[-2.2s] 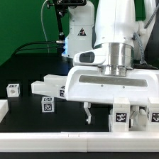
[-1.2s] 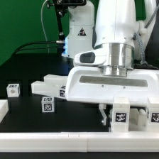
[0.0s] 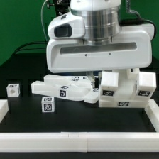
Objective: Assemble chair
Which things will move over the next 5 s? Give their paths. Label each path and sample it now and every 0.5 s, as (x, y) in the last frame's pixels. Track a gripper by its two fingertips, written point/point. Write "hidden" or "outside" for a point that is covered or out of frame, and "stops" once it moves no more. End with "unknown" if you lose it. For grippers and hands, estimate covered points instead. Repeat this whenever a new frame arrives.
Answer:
white chair seat with legs: (125, 88) (122, 90) (121, 91) (125, 97) (131, 106) (131, 107) (129, 106) stops
gripper: (99, 87)/(100, 87) (98, 87)/(100, 87) (98, 87)/(99, 87) (99, 91)/(100, 91) (108, 101)/(110, 101) (108, 104)/(109, 104) (91, 103)/(117, 104) (72, 90)/(104, 89) (64, 67)/(93, 66) (62, 69)/(90, 69) (64, 69)/(85, 72)

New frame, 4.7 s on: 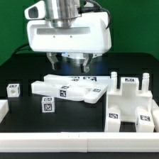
white chair backrest: (72, 89) (72, 89) (72, 89) (72, 89) (72, 89) (71, 89) (70, 88) (70, 88) (71, 84) (76, 73) (81, 59)
gripper: (59, 70)/(83, 71) (66, 70)/(84, 73) (65, 75)/(69, 81) (67, 78)/(64, 86) (65, 86)/(57, 95) (64, 86)/(57, 95) (58, 85)/(51, 94) (61, 89)/(55, 97) (60, 91)/(57, 95) (71, 72)/(70, 75) (72, 67)/(76, 70)

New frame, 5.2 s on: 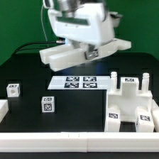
white chair seat with legs: (129, 106) (129, 106) (129, 106) (129, 106) (129, 106) (129, 106) (129, 106) (129, 106) (127, 106) (127, 108) (126, 108)
white chair backrest: (84, 53) (87, 51) (117, 50) (123, 53) (128, 57) (133, 62) (134, 64) (132, 65) (129, 71) (130, 73) (128, 74)
gripper: (79, 58)/(86, 60) (90, 55)/(101, 55) (119, 53)/(133, 52) (129, 56)/(142, 56) (134, 62)/(148, 62) (141, 67)/(154, 67) (141, 68)/(155, 68) (138, 68)/(152, 67) (137, 75)/(150, 75) (137, 77)/(151, 77) (131, 81)/(157, 80)

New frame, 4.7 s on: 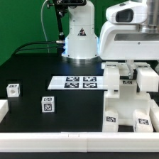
white chair seat with legs: (127, 108) (125, 108) (124, 108) (124, 108) (125, 106) (125, 105) (126, 106) (126, 109) stops
white chair backrest: (130, 74) (127, 74) (126, 74) (126, 74) (126, 81) (126, 85) stops
gripper: (136, 78)/(151, 77) (129, 81)/(158, 81) (129, 78)/(158, 78) (127, 62)/(157, 61) (116, 69)/(147, 68) (117, 78)/(147, 77) (116, 82)/(146, 81) (115, 85)/(146, 84) (112, 62)/(144, 61) (102, 63)/(133, 60) (64, 67)/(94, 64)

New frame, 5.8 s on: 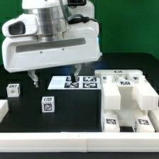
white cube nut: (48, 105) (48, 105) (48, 105) (48, 105) (48, 105) (48, 105) (47, 105) (46, 98) (67, 68) (81, 62) (93, 62)
gripper: (42, 86)/(70, 82) (40, 90)/(68, 86) (36, 95)/(63, 91) (27, 97)/(53, 95) (28, 97)/(54, 95) (31, 104)/(57, 103) (33, 108)/(55, 107) (40, 104)/(51, 104) (57, 72)/(68, 71) (65, 71)/(77, 69) (94, 65)/(107, 64)

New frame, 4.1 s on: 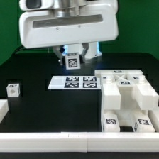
white cube nut: (73, 61) (83, 62) (98, 62) (119, 63) (134, 66) (142, 70) (145, 72) (145, 73) stops
gripper: (63, 67)/(75, 65) (65, 71)/(77, 70) (103, 65)/(116, 64) (106, 66)/(119, 65) (131, 67)/(144, 67) (135, 72)/(148, 72) (138, 75)/(151, 74) (138, 79)/(151, 78) (138, 79)/(151, 79) (133, 80)/(155, 79) (128, 76)/outside

